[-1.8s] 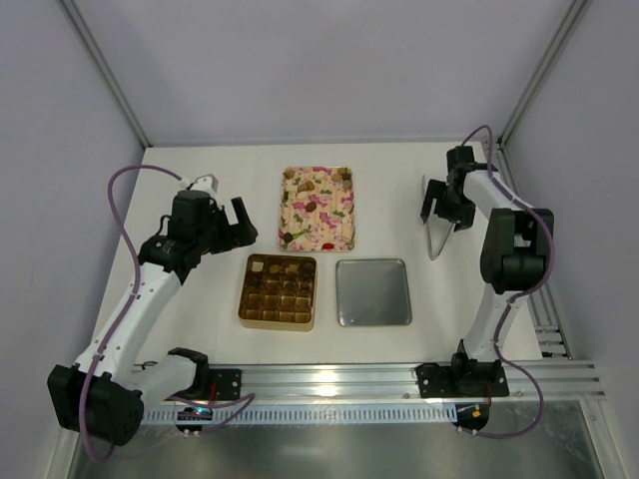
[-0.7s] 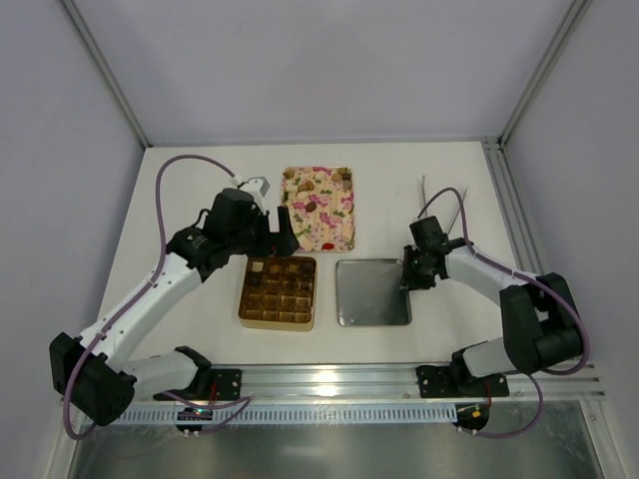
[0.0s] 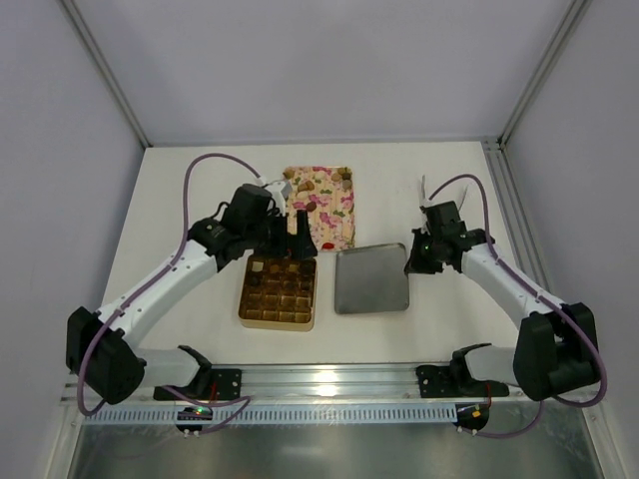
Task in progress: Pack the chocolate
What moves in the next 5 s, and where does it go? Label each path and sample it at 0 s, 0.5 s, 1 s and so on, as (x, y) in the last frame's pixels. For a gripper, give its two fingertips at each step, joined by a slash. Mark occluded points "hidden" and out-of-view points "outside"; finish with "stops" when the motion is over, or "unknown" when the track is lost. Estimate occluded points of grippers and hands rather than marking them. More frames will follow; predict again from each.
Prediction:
tin lid with bear-print top and silver underside: (371, 278) (376, 266) (378, 266) (379, 266) (377, 267) (372, 268) (377, 263) (383, 257) (369, 245) (364, 246) (362, 244)
robot's left gripper: (285, 250)/(317, 252) (308, 251)/(337, 251) (322, 248)/(350, 247) (326, 255)/(352, 256) (332, 263)/(357, 264) (342, 264)/(355, 264) (353, 257)/(354, 257) (358, 252)/(359, 252) (346, 241)/(347, 241) (336, 240)/(337, 239) (333, 245)/(334, 244)
robot's right gripper: (407, 270)/(407, 270) (415, 257)/(415, 257) (415, 265)/(422, 267) (415, 274)/(421, 276) (413, 272)/(413, 272) (405, 271)/(405, 271) (408, 269)/(408, 269) (400, 257)/(418, 262) (366, 265)/(393, 251) (349, 283)/(370, 262) (358, 263)/(359, 261)

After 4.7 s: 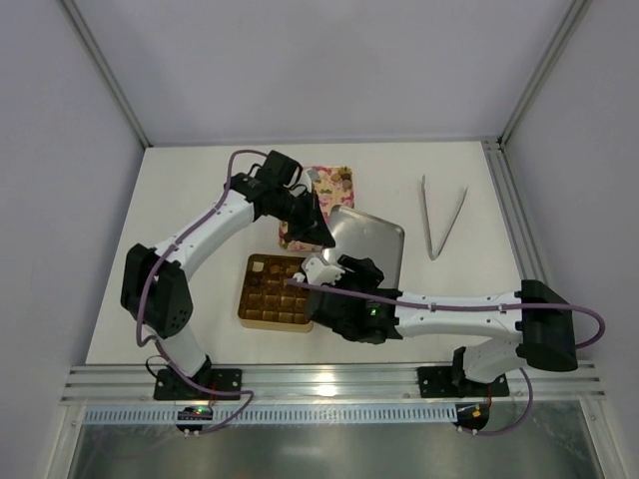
tin lid with bear-print top and silver underside: (362, 246) (362, 243) (364, 239) (361, 232) (330, 236) (291, 257) (276, 269) (276, 281) (275, 285) (276, 288) (278, 290)
robot's left gripper: (333, 245)/(334, 244) (327, 247)/(338, 240) (302, 233)/(325, 219) (258, 215)/(281, 199) (217, 209)/(246, 195) (219, 247)/(248, 233) (219, 257)/(248, 244) (222, 265)/(251, 252) (225, 269)/(253, 256) (227, 272)/(255, 260) (228, 274)/(256, 262)
robot's right gripper: (354, 275)/(368, 259) (358, 258)/(359, 257) (362, 253)/(363, 252) (359, 246)/(361, 245) (329, 229)/(331, 229) (296, 252)/(296, 252) (282, 267)/(283, 267) (284, 278)/(284, 279) (283, 281)/(284, 282) (284, 284)/(284, 285) (290, 287)/(293, 291)

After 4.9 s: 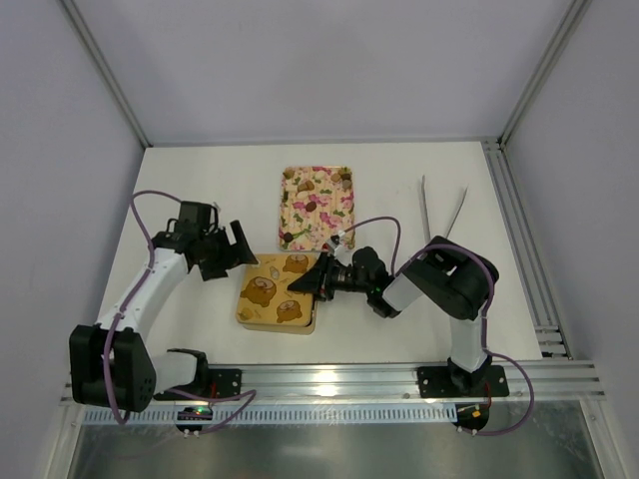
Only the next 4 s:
tin lid with bear-print top and silver underside: (278, 289) (279, 290) (279, 291) (280, 292) (281, 292) (282, 292) (286, 291) (303, 288) (308, 288)
gold chocolate tin with compartments: (280, 294) (280, 294) (280, 294) (281, 294) (281, 294) (282, 294) (286, 293) (303, 291) (308, 291)
robot's left gripper: (228, 274)/(256, 261) (231, 276)/(258, 264) (235, 278)/(262, 266) (242, 282)/(269, 271) (248, 278)/(275, 269) (250, 283)/(276, 273) (255, 278)/(279, 267) (270, 282)/(292, 272) (262, 265)/(290, 256)
robot's right gripper: (288, 287)/(291, 290) (306, 286)/(309, 292) (313, 286)/(319, 292) (311, 283)/(322, 288) (310, 285)/(321, 289) (311, 287)/(319, 290) (315, 284)/(322, 287) (332, 275)/(339, 277) (343, 266)/(361, 270)

